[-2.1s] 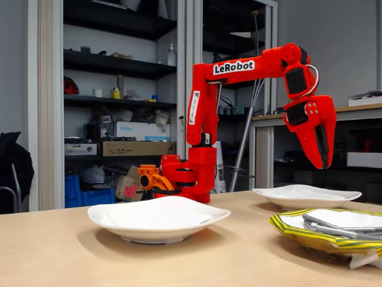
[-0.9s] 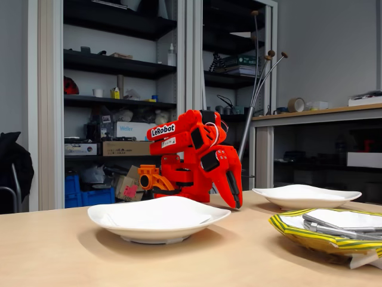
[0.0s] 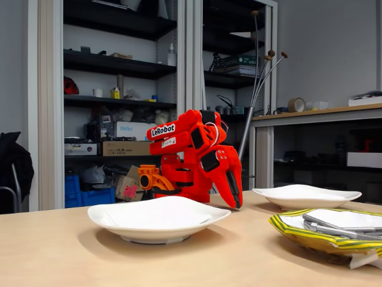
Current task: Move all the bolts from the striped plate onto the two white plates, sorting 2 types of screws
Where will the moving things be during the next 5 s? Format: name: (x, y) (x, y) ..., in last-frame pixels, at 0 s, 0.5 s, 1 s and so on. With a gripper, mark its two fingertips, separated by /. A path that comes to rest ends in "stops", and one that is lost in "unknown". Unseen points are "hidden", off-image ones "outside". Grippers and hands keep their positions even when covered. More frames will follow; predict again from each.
long hex-head steel bolt: (346, 233) (346, 233) (346, 233) (346, 233) (346, 233) (346, 233) (348, 233) (345, 223) (330, 197) (245, 191) (177, 201)
gripper: (238, 210)/(238, 210) (236, 186)/(236, 186) (242, 149)/(242, 149) (294, 170)/(289, 170) (343, 195)/(338, 195) (340, 227)/(340, 227) (349, 243)/(348, 244) (346, 240)/(346, 240) (326, 207)/(326, 207) (235, 181)/(235, 181) (167, 195)/(167, 195)

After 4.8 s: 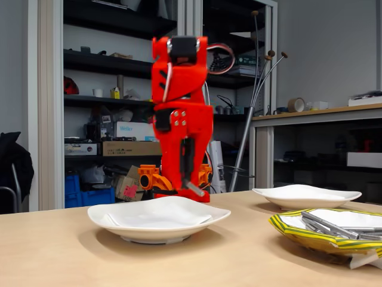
long hex-head steel bolt: (193, 188) (152, 220) stops
long socket-head steel bolt: (330, 225) (330, 225) (330, 225) (334, 226) (337, 227) (335, 228) (300, 205) (226, 195) (173, 202) (156, 219) (156, 219)
long steel bolt: (326, 229) (326, 229) (326, 229) (325, 230) (324, 230) (318, 229) (326, 230) stops
gripper: (189, 189)/(189, 189) (161, 204)/(148, 206) (281, 185)/(271, 184) (358, 195)/(346, 197) (329, 230)/(324, 231) (316, 226)/(316, 226) (292, 188)/(292, 188) (228, 167)/(228, 167) (173, 190)/(172, 190) (196, 197)/(187, 197) (306, 201)/(297, 200)

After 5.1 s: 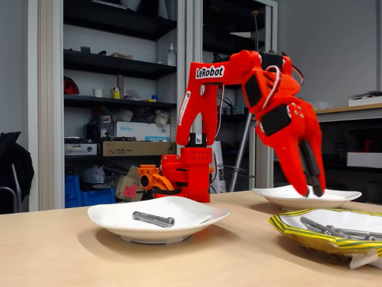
short steel screw: (319, 231) (319, 231) (329, 236) (330, 230) (313, 199) (312, 173) (302, 192) (294, 197) stops
gripper: (321, 198)/(312, 197) (321, 227)/(314, 228) (328, 248)/(322, 249) (329, 251)/(328, 251) (314, 197)/(313, 197) (319, 172)/(318, 172) (315, 176)/(310, 178) (359, 177)/(354, 177) (379, 222)/(376, 223) (372, 230)/(369, 231) (362, 243)/(360, 244)

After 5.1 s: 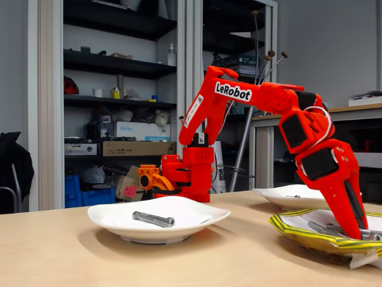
long socket-head steel bolt: (359, 231) (353, 226) (346, 211) (347, 225) (349, 226) (348, 226) (348, 225) (345, 218) (334, 201) (259, 187) (171, 200)
short socket-head steel screw: (365, 236) (359, 233) (350, 218) (351, 232) (353, 232) (352, 232) (351, 231) (349, 227) (343, 229) (340, 233) (340, 233)
gripper: (365, 243)/(363, 244) (358, 238)/(358, 238) (348, 214)/(348, 214) (349, 232)/(349, 232) (352, 234)/(351, 235) (351, 232)/(351, 232) (349, 232)/(347, 233) (345, 229)/(345, 229) (339, 199)/(339, 199) (272, 187)/(272, 187) (172, 196)/(172, 196)

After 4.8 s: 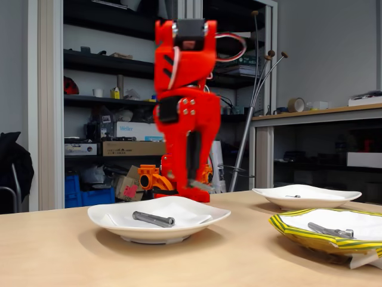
long socket-head steel bolt: (190, 182) (153, 218) (156, 218) stops
short steel screw: (332, 232) (332, 232) (332, 232) (332, 232) (333, 232) (334, 234) (322, 216) (305, 183) (305, 173) (306, 194) (305, 198)
long steel bolt: (332, 233) (332, 233) (332, 233) (332, 233) (338, 233) (342, 234) (336, 233) (331, 233) stops
gripper: (197, 187)/(197, 187) (171, 199)/(162, 201) (304, 187)/(296, 187) (342, 226)/(333, 227) (334, 245)/(325, 247) (337, 247)/(336, 247) (324, 228)/(324, 228) (306, 177)/(305, 177) (310, 172)/(309, 172) (321, 177)/(317, 179) (354, 180)/(351, 180)

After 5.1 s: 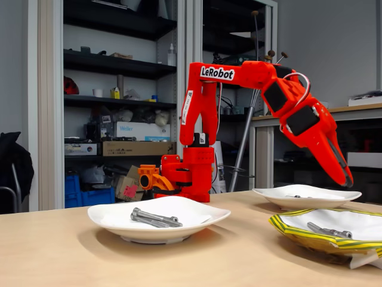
short socket-head steel screw: (338, 233) (338, 233) (338, 233) (339, 233) (341, 233) (341, 233) (346, 236) (345, 235) (343, 233) (342, 233) (339, 233)
long steel bolt: (331, 233) (331, 233) (331, 233) (332, 233) (334, 234) (334, 233) (325, 232) (318, 230) (315, 228) (319, 228) (319, 228)
gripper: (351, 187)/(347, 186) (346, 221)/(341, 221) (335, 232)/(330, 232) (328, 237)/(323, 237) (334, 229)/(329, 230) (347, 228)/(342, 229) (348, 251)/(343, 252) (338, 255)/(336, 255) (337, 238)/(336, 238) (367, 220)/(366, 220) (355, 231)/(353, 231)

